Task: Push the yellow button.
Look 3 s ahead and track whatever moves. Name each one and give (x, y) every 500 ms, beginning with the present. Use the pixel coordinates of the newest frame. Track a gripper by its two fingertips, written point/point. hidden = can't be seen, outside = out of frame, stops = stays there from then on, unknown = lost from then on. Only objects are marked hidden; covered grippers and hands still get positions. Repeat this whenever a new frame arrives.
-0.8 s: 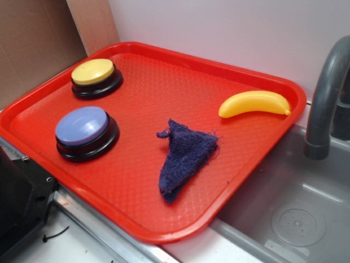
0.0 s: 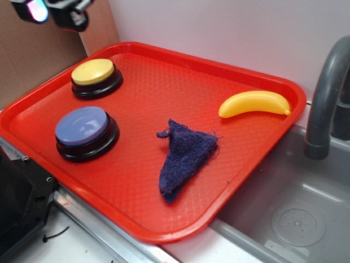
robot's right gripper: (54, 24)/(86, 30) (83, 45)/(118, 47) (81, 57)/(115, 59) (82, 65)/(116, 67) (75, 59)/(109, 61) (73, 46)/(107, 48) (66, 38)/(101, 40)

